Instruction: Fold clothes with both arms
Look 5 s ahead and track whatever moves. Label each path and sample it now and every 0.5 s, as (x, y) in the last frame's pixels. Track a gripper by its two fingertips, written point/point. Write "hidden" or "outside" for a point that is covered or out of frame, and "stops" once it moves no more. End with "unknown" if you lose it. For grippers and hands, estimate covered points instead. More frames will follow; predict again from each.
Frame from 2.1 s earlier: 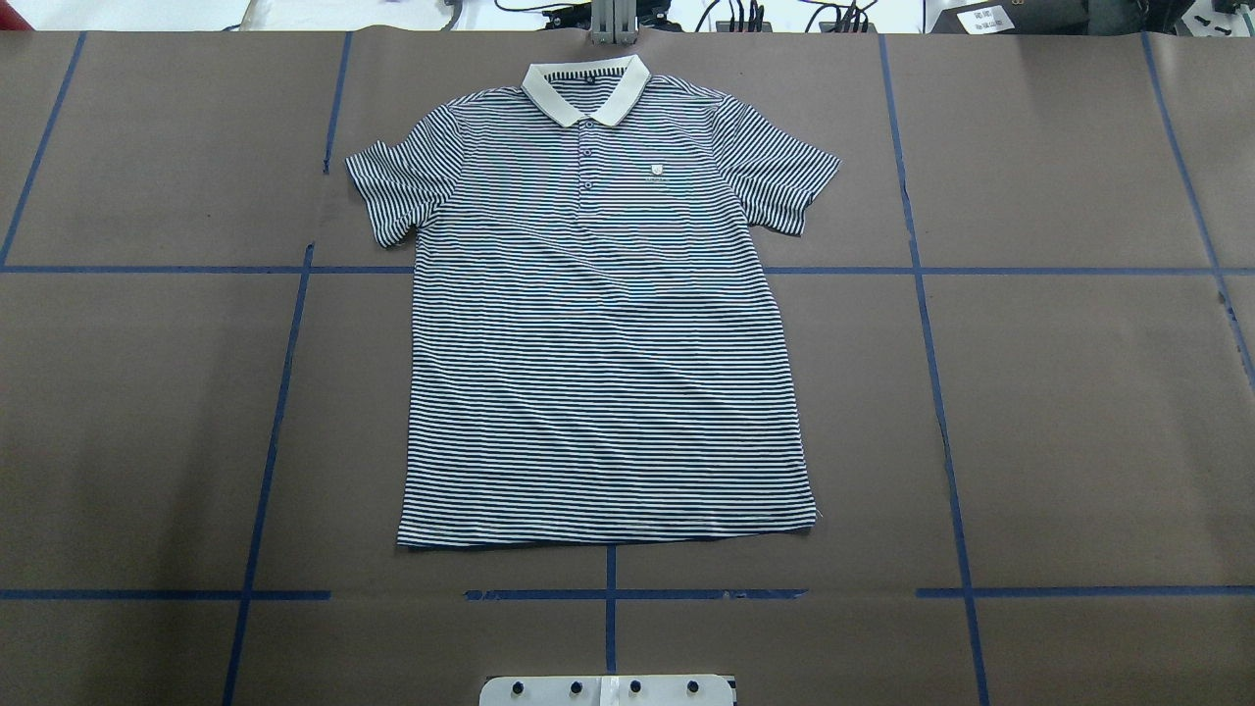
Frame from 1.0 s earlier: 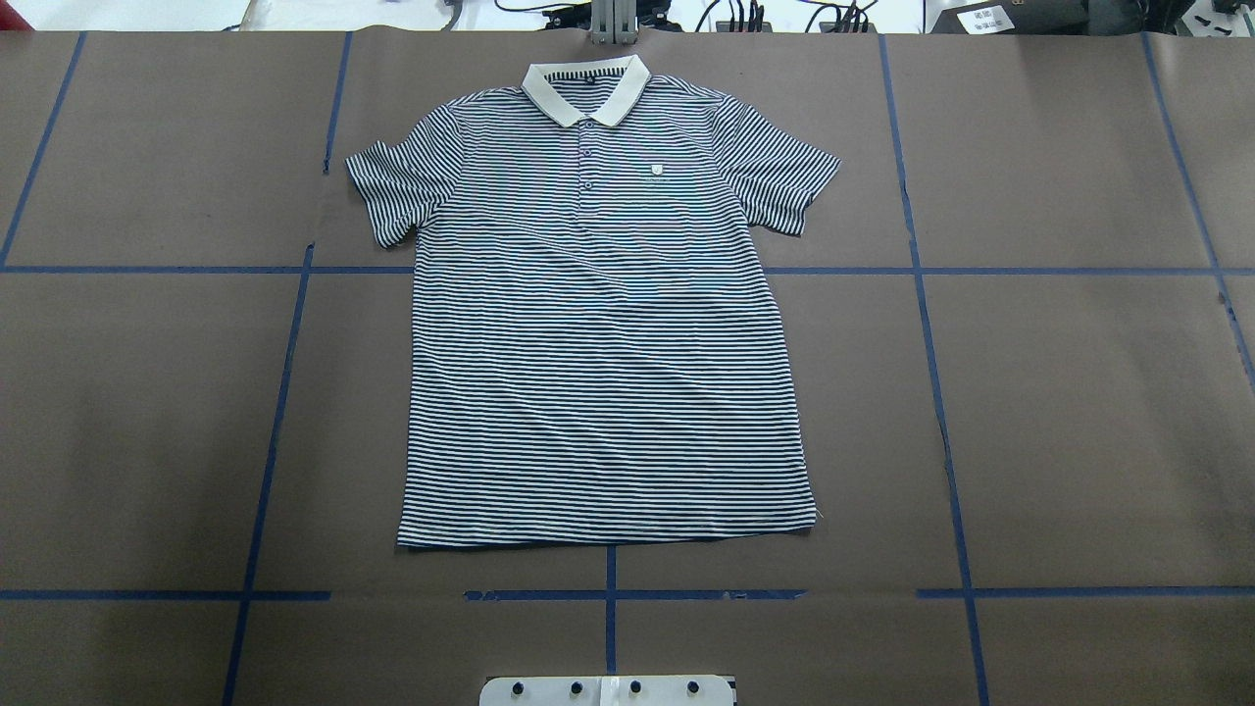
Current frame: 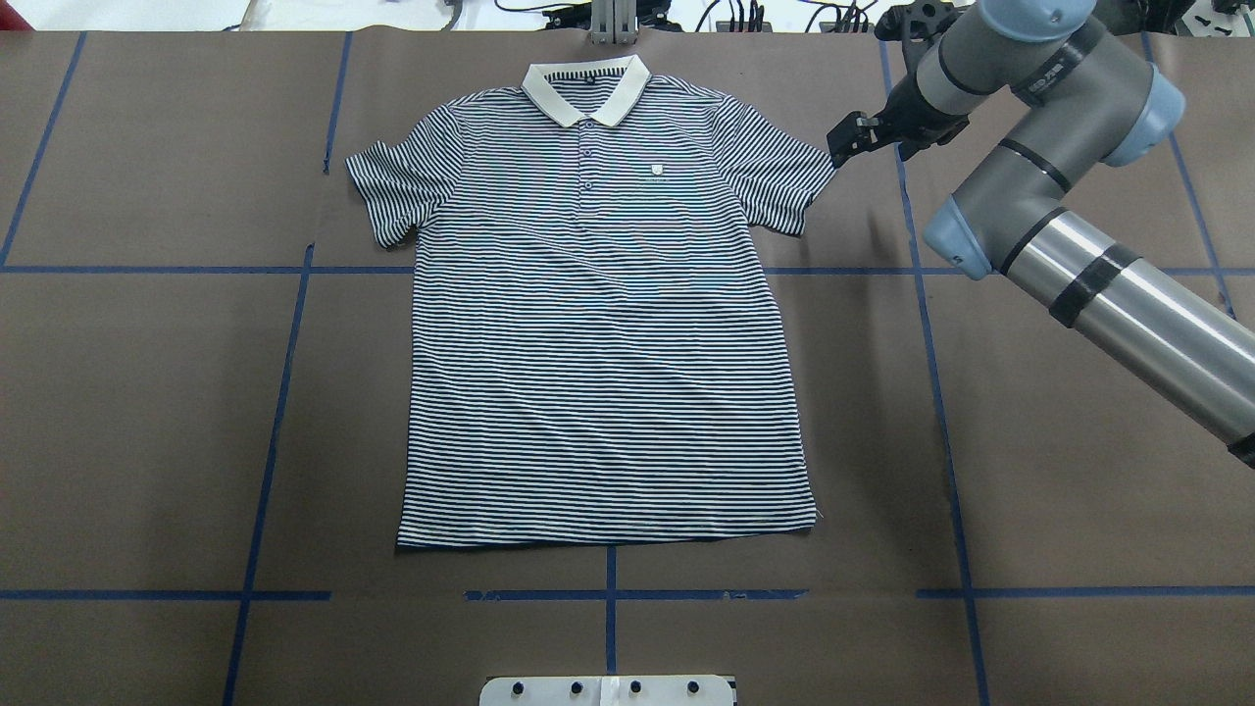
robot's right gripper: (838, 162)/(900, 155) (813, 169)/(873, 161) (808, 172)/(864, 165) (808, 171)/(856, 165) (811, 169)/(845, 164) (815, 158)/(815, 158) (783, 152)/(783, 152) (722, 170)/(723, 170) (654, 154)/(655, 154) stops

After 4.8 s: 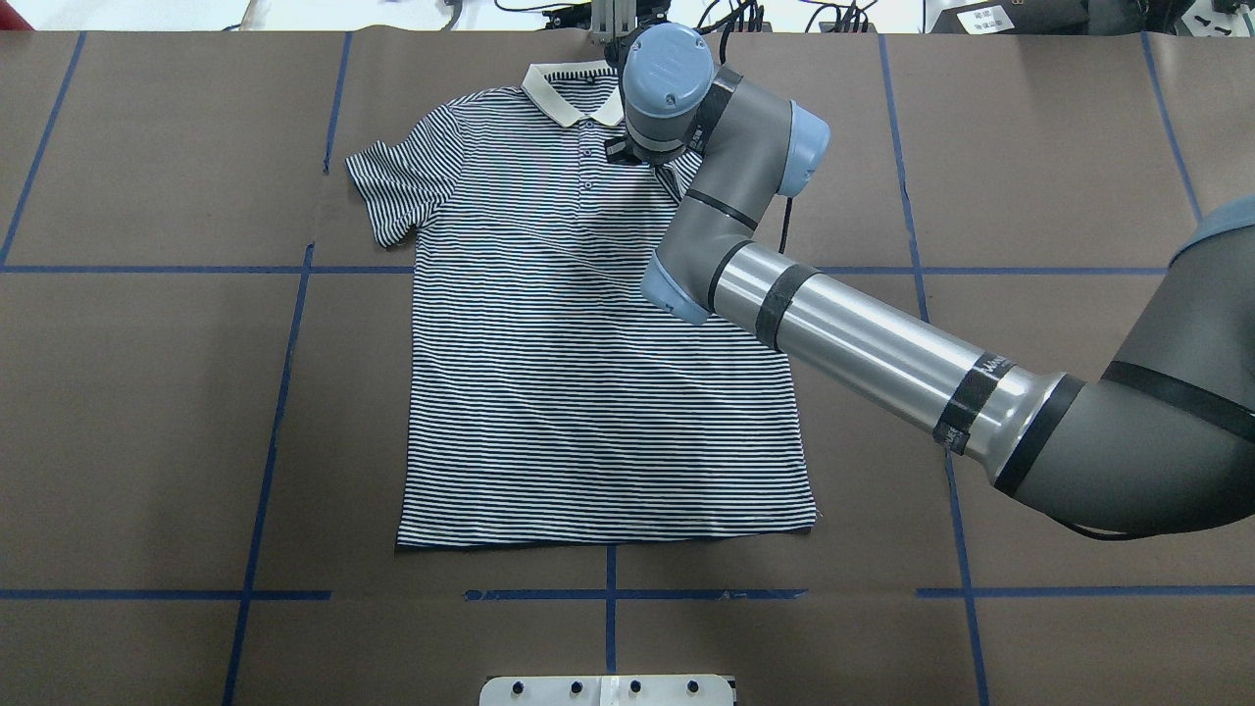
robot's left gripper: outside outside (18, 67)/(88, 81) (205, 97)/(276, 94) (266, 128)/(334, 115) (302, 135)/(366, 120) (315, 141)/(377, 128) (321, 147)/(382, 136) (322, 151)/(380, 140) (328, 157)/(384, 147) (335, 164)/(386, 155)
robot's right gripper: (652, 159)/(653, 159) (632, 153)/(649, 150) (605, 142)/(672, 136) (708, 162)/(785, 159) (792, 171)/(871, 163) (828, 145)/(908, 139) stops

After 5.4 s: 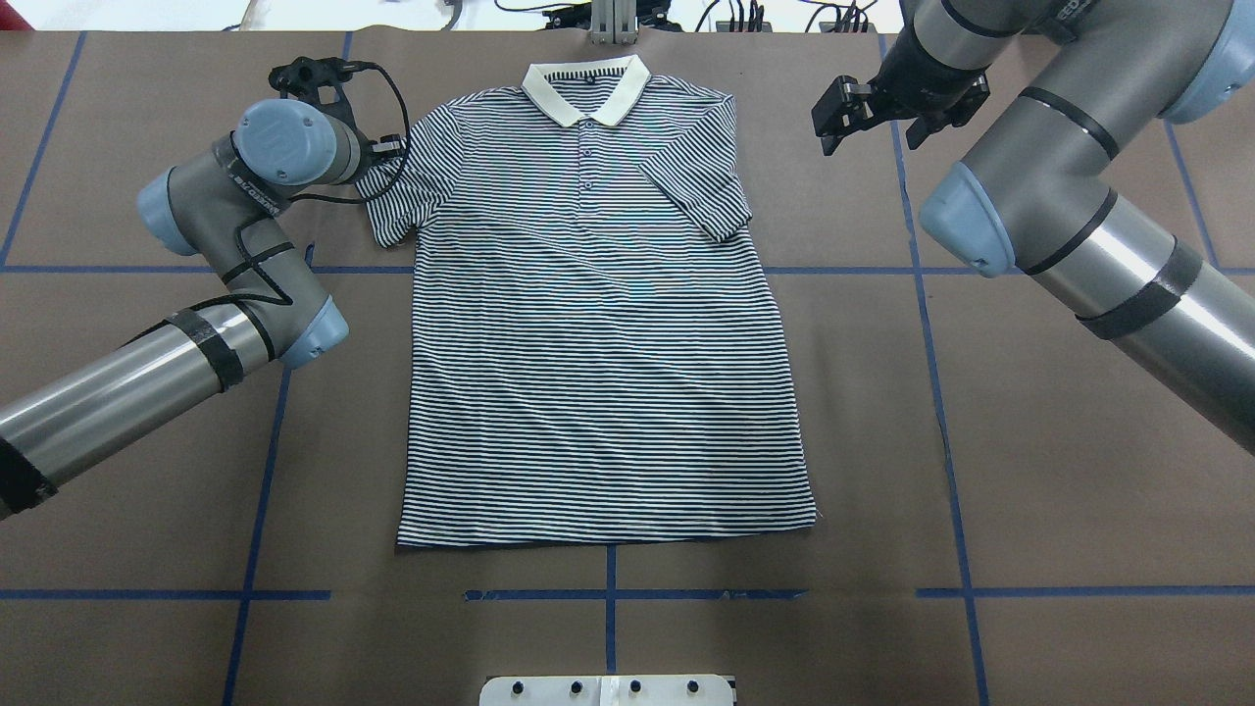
robot's left gripper: (344, 165)/(385, 157) (371, 161)/(373, 160) (400, 137)/(403, 136) (482, 134)/(484, 132) (499, 139)/(521, 124) (488, 147)/(545, 118) (422, 184)/(490, 166) (369, 231)/(445, 216) (362, 254)/(438, 240) stops
robot's right gripper: (827, 149)/(905, 143) (829, 151)/(906, 145) (831, 153)/(907, 146) (834, 155)/(908, 149) (835, 157)/(910, 150) (835, 163)/(909, 157) (838, 243)/(913, 241) (781, 382)/(857, 383) (755, 481)/(831, 482) (757, 509)/(832, 510) (763, 515)/(835, 516)

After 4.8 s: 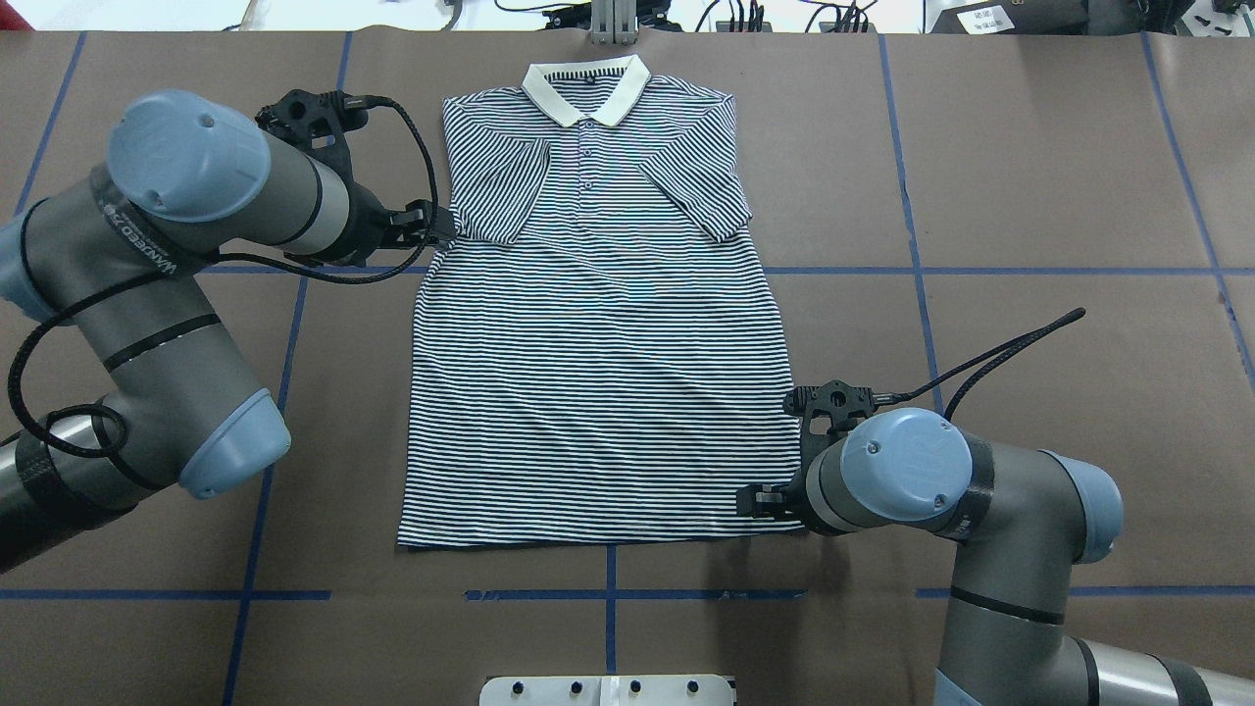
striped polo shirt: (600, 322) (600, 322) (602, 322) (604, 322) (604, 322) (604, 322) (604, 322) (604, 322) (603, 322) (602, 322) (602, 347)
robot's left gripper: (370, 257)/(445, 243) (372, 255)/(448, 240) (373, 255)/(449, 240) (373, 257)/(449, 241) (360, 332)/(433, 306) (393, 517)/(464, 480) (400, 561)/(468, 525) (401, 560)/(463, 527) (404, 555)/(455, 529) (431, 541)/(432, 540) (434, 544)/(435, 543)
robot's right gripper: (761, 515)/(835, 515) (767, 514)/(833, 515) (783, 508)/(822, 509) (801, 504)/(803, 504) (789, 497)/(791, 497) (783, 492)/(784, 492) (779, 486)/(781, 487) (779, 482)/(781, 482) (780, 481)/(782, 481) (779, 482)/(781, 482) (784, 497)/(785, 497)

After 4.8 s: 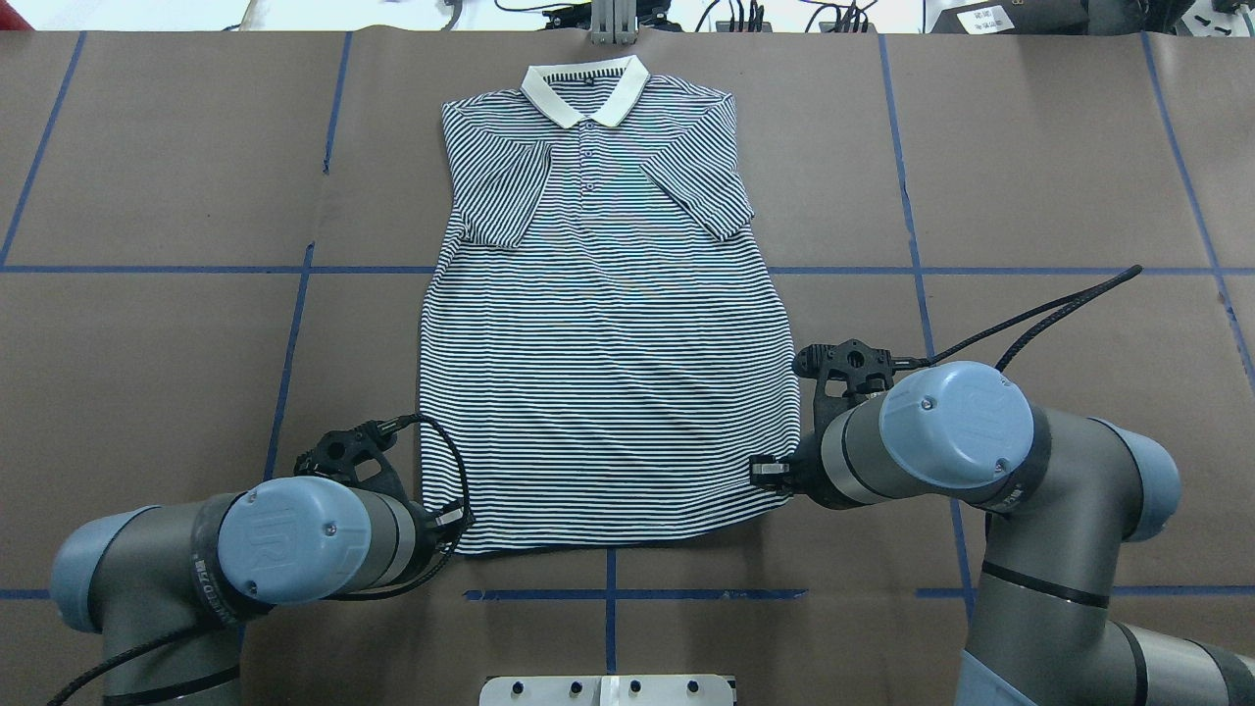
striped polo shirt: (602, 322) (602, 382) (600, 422) (600, 373) (599, 319) (589, 293) (588, 278) (591, 271) stops
robot's left gripper: (437, 540)/(438, 539) (427, 584)/(428, 583) (379, 651)/(380, 650) (401, 555)/(403, 555) (395, 378)/(396, 377) (372, 258)/(374, 258) (389, 197)/(390, 196) (390, 188)/(391, 187) (401, 184)/(402, 184) (415, 187)/(417, 186) (390, 207)/(445, 176)
robot's right gripper: (780, 485)/(782, 485) (791, 561)/(793, 561) (805, 609)/(806, 610) (785, 462)/(787, 462) (776, 320)/(778, 320) (760, 231)/(762, 231) (748, 176)/(749, 177) (741, 142)/(743, 143) (731, 136)/(732, 136) (727, 150)/(735, 150) (713, 158)/(774, 163)

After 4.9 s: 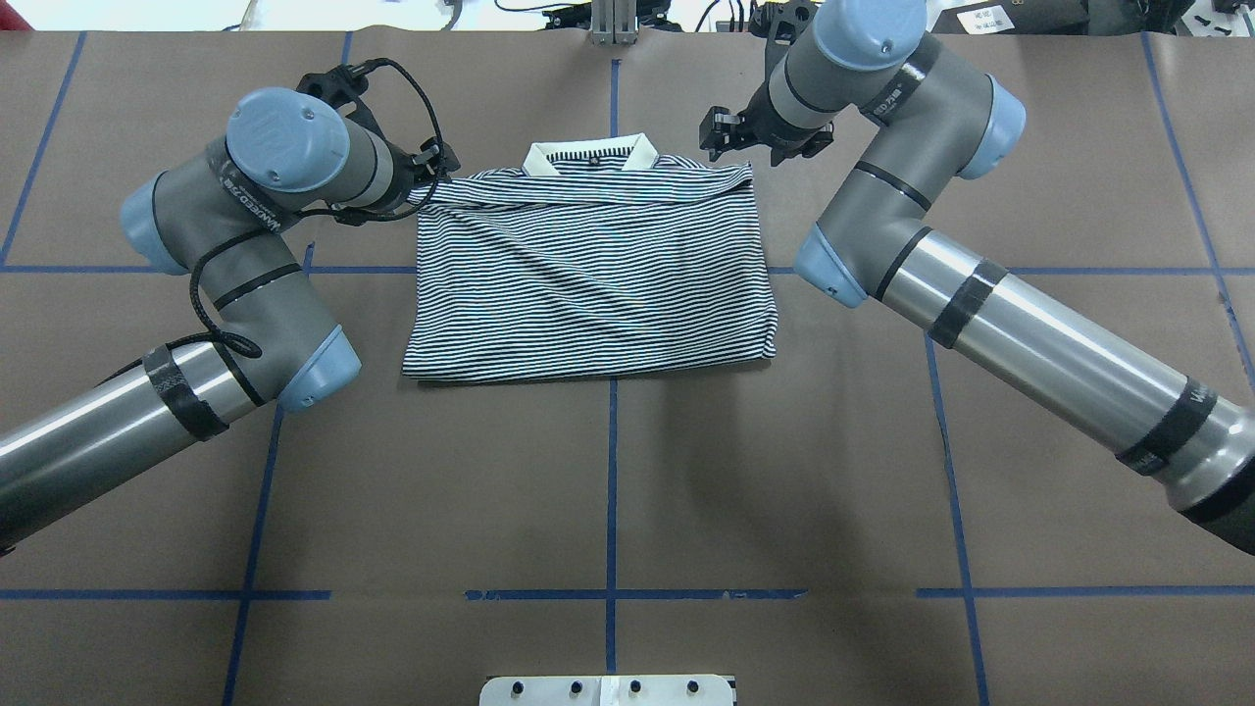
striped polo shirt: (592, 269) (592, 269) (592, 269) (592, 269) (591, 268) (590, 267) (691, 369) (736, 451) (743, 467) stops
robot's left gripper: (393, 205)/(442, 178) (396, 204)/(458, 169) (400, 202)/(463, 165) (404, 200)/(466, 164) (404, 201)/(466, 164) (407, 199)/(470, 162) (406, 199)/(468, 162) (413, 204)/(477, 167) (468, 358)/(533, 318) (504, 504)/(564, 462) (514, 508)/(559, 474)
robot's right gripper: (712, 155)/(767, 160) (727, 248)/(792, 255) (728, 322)/(795, 329) (733, 340)/(785, 344) (761, 336)/(764, 336) (779, 356)/(779, 356) (858, 512)/(858, 512) (900, 645)/(916, 640) (836, 559)/(905, 546) (808, 491)/(881, 482) (803, 485)/(877, 476)

